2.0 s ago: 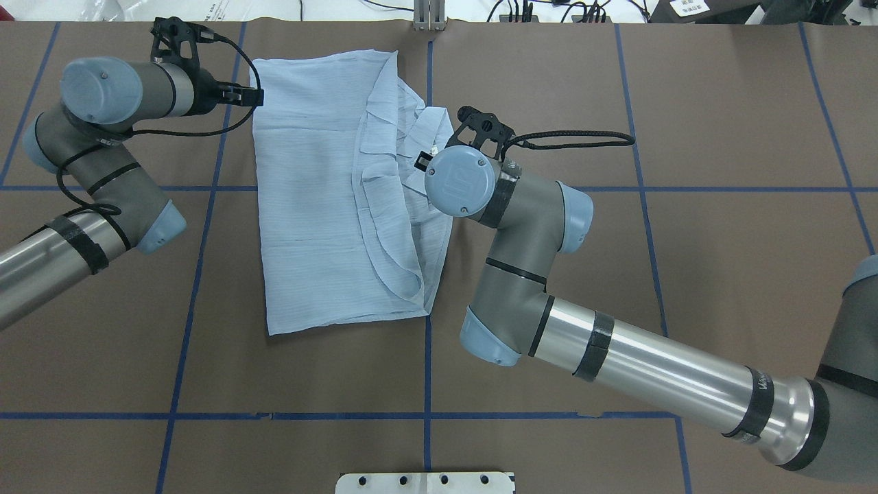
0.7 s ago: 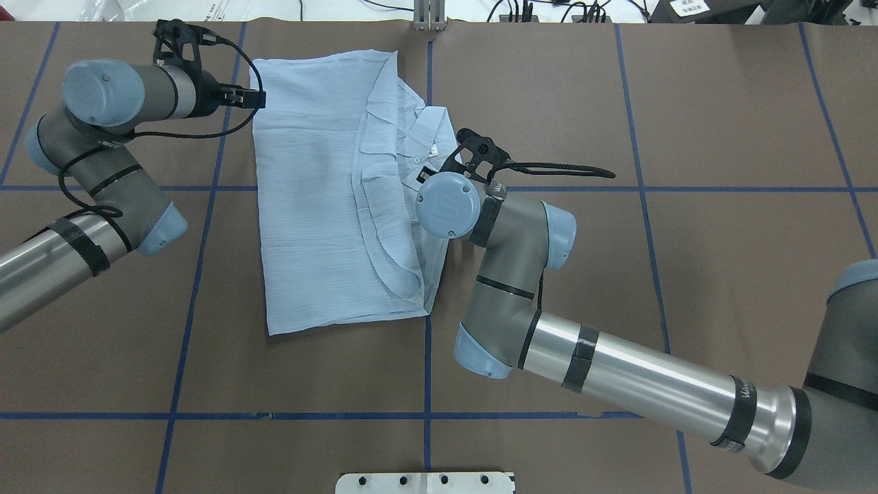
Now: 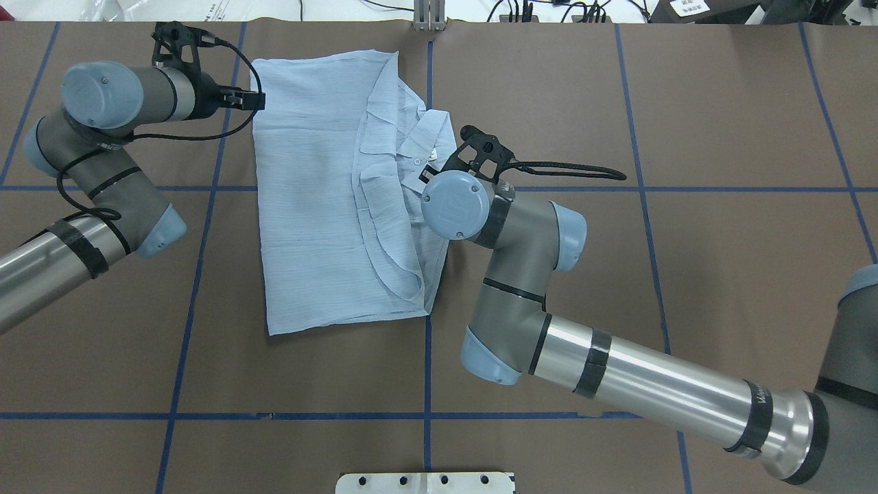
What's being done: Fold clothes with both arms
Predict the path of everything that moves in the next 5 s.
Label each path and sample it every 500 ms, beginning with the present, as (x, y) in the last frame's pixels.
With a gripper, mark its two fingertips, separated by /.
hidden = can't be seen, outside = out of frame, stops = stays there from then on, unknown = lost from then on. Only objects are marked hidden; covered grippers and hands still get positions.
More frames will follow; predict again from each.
light blue shirt: (346, 193) (392, 208) (410, 211) stops
robot's left gripper: (221, 89)/(264, 98) (222, 90)/(265, 97) (225, 95)/(267, 102) (222, 104)/(264, 113) (151, 100)/(189, 123) (122, 112)/(160, 136) stops
robot's right gripper: (460, 191)/(461, 192) (517, 217)/(518, 217) (514, 217)/(522, 221) (457, 195)/(507, 203) (404, 188)/(456, 184) (393, 219)/(439, 207) (407, 245)/(450, 228) (413, 250)/(455, 233) (417, 252)/(459, 235) (422, 252)/(464, 234) (435, 243)/(476, 224)

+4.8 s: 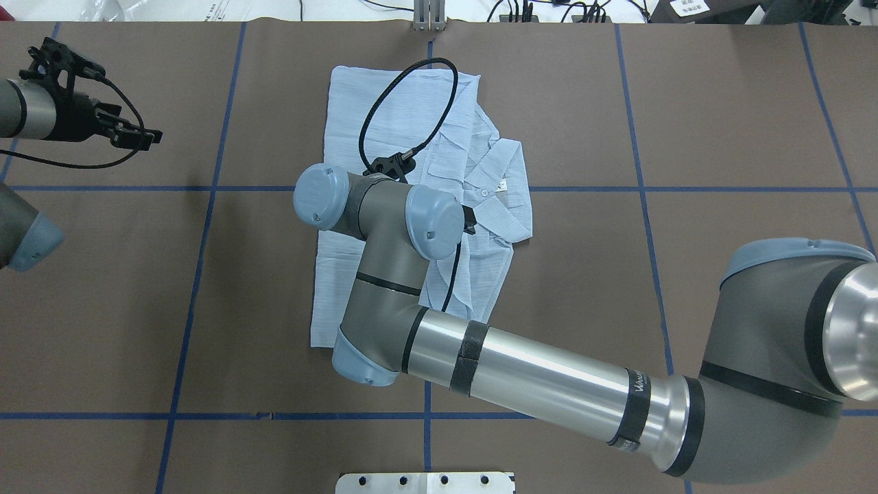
robot's left gripper: (123, 112)/(161, 136) (122, 113)/(160, 138) (123, 115)/(160, 139) (125, 114)/(163, 137) (150, 147)/(188, 160) (193, 239)/(233, 241) (268, 316)/(316, 308) (301, 335)/(344, 325) (301, 332)/(338, 324) (309, 332)/(342, 324) (321, 332)/(338, 328)
robot's right gripper: (429, 248)/(470, 230) (452, 241)/(493, 221) (518, 242)/(562, 219) (552, 229)/(601, 203) (528, 225)/(585, 209) (541, 237)/(593, 241) (539, 244)/(590, 256) (537, 245)/(587, 257) stops

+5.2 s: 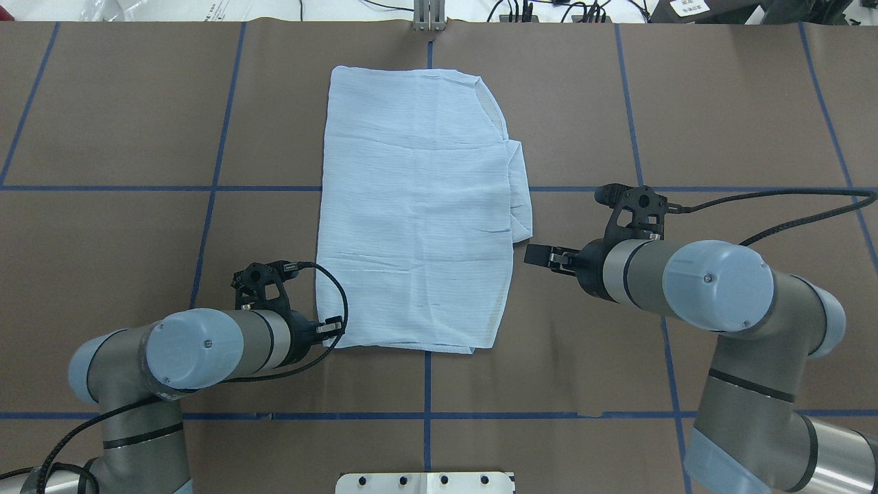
light blue shirt: (417, 211) (417, 211) (417, 211) (417, 211) (417, 211) (417, 211) (417, 211) (417, 216) (415, 234) (414, 252) (412, 268)
robot's left gripper: (326, 332)/(335, 329) (331, 330)/(332, 330) (332, 327)/(332, 327) (333, 326)/(333, 326) (333, 326)/(333, 326) (333, 326)/(333, 326) (333, 326)/(333, 326) (332, 327)/(333, 327) (334, 327)/(335, 327) (348, 331)/(348, 331) (353, 376)/(353, 376)
robot's right gripper: (531, 255)/(582, 266) (503, 277)/(550, 301) (451, 309)/(487, 341) (443, 319)/(476, 350) (445, 327)/(476, 359) (445, 330)/(475, 361) (447, 331)/(472, 358) (450, 338)/(457, 347) (457, 331)/(457, 331) (480, 329)/(481, 329) (493, 366)/(493, 367)

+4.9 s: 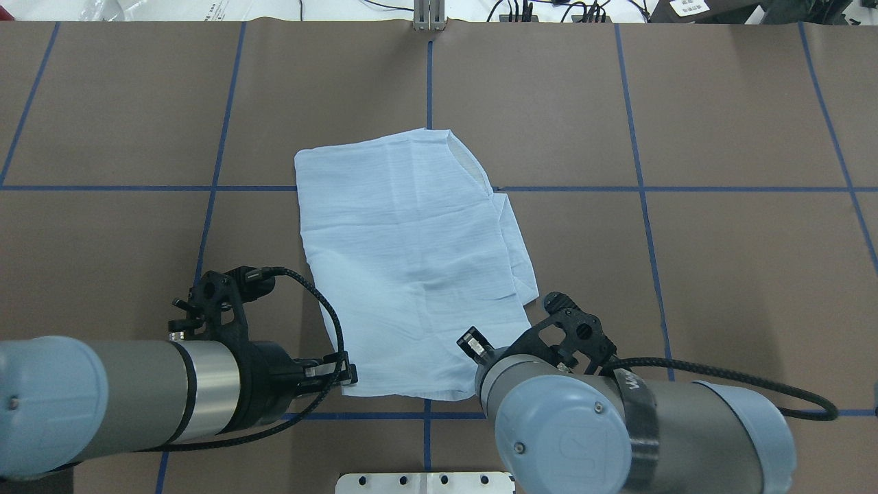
light blue shirt: (413, 266) (409, 277) (406, 264) (405, 252) (404, 245) (403, 239) (399, 231) (393, 221) (388, 216) (383, 213) (379, 210)
robot's left gripper: (353, 369)/(353, 369) (343, 377)/(343, 377) (319, 325)/(319, 325) (301, 265)/(301, 264) (297, 213)/(297, 213) (303, 187)/(303, 187) (309, 182)/(309, 182) (302, 165)/(302, 165) (309, 155)/(309, 155) (281, 138)/(307, 139) (253, 143)/(302, 147)
robot's right gripper: (491, 360)/(491, 361) (485, 369)/(485, 369) (457, 308)/(457, 308) (423, 236)/(424, 236) (416, 195)/(417, 195) (423, 187)/(424, 187) (411, 179)/(412, 179) (417, 166)/(417, 166) (424, 162)/(426, 163) (404, 143)/(445, 156) (416, 171)/(465, 185)

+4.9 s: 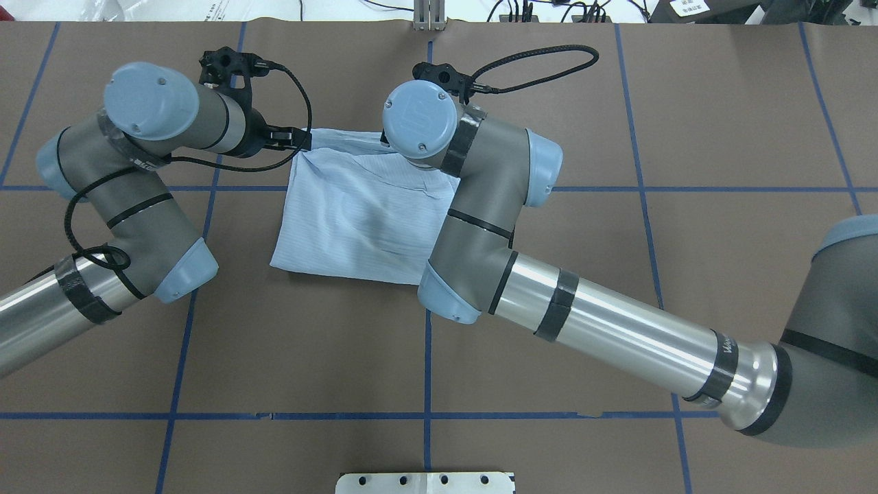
robot's left gripper: (254, 143)/(303, 147) (251, 144)/(300, 148) (251, 144)/(299, 148) (250, 145)/(299, 149) (256, 175)/(304, 177) (265, 214)/(312, 217) (244, 224)/(293, 229) (212, 226)/(262, 236) (184, 206)/(235, 222) (66, 183)/(120, 208) outside
robot's right gripper: (412, 161)/(461, 175) (426, 221)/(476, 236) (438, 250)/(487, 263) (446, 258)/(494, 270) (438, 236)/(488, 250) (446, 215)/(498, 229) (449, 213)/(501, 227) (453, 210)/(506, 223) (506, 178)/(560, 184) (651, 149)/(707, 143) (850, 162)/outside

